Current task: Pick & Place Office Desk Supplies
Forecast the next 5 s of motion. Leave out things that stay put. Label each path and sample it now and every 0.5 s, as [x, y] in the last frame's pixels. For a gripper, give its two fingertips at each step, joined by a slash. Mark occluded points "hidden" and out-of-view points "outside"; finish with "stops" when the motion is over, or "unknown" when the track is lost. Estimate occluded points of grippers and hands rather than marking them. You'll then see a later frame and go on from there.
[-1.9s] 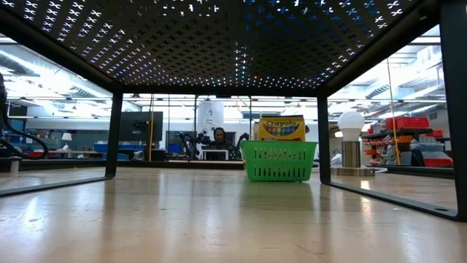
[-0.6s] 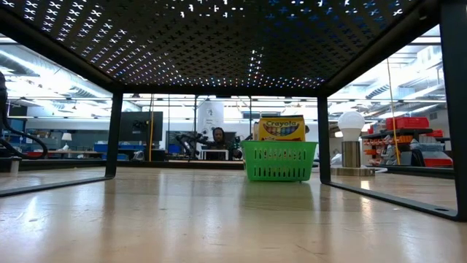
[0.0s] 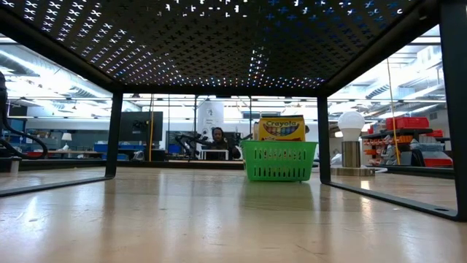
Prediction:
blue plastic basket: [328, 18] [328, 18] [328, 18] [329, 18] [330, 18] [331, 18] [331, 18] [332, 18] [333, 18] [339, 18] [339, 18]

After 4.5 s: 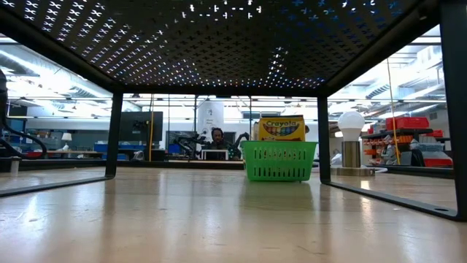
blue plastic basket: [339, 18] [339, 18] [339, 18] [339, 18] [339, 18] [339, 18] [339, 18] [339, 18] [339, 18] [339, 15] [350, 31]

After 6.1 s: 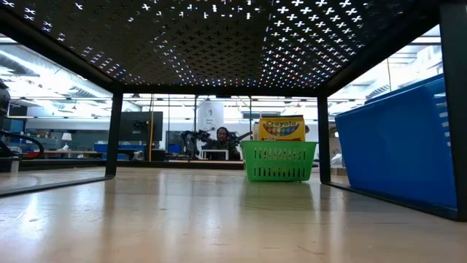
blue plastic basket: [412, 143] [411, 142] [409, 141] [412, 141] [417, 142] [416, 141] [413, 142] [420, 143] [438, 137] [452, 140] [449, 149]
right gripper: outside outside outside [412, 118]/[420, 118] [434, 113]/[441, 113] [430, 115]/[437, 115] [428, 117]/[435, 117] [438, 117]/[445, 117] [444, 117]/[451, 117] outside [456, 121]/[463, 121]

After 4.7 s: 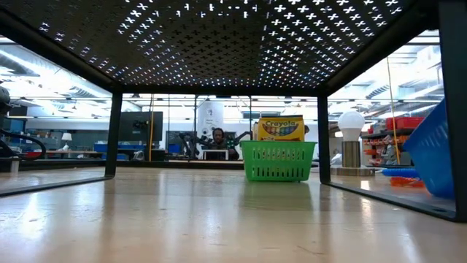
blue plastic basket: [456, 146] [445, 150] [445, 166] stops
right gripper: outside [456, 121]/[463, 121] outside outside [426, 152]/[449, 152] [424, 166]/[449, 166] [425, 175]/[448, 175] [431, 179]/[445, 179] [434, 146]/[448, 144] [438, 113]/[451, 110] [447, 81]/[459, 77]

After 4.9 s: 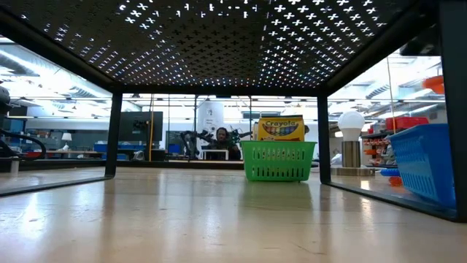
right gripper: [441, 86]/[454, 82] outside outside outside outside [431, 156]/[455, 156] [439, 168]/[460, 168] [442, 180]/[459, 180] [444, 169]/[457, 169] [444, 128]/[456, 128] [442, 96]/[455, 95]

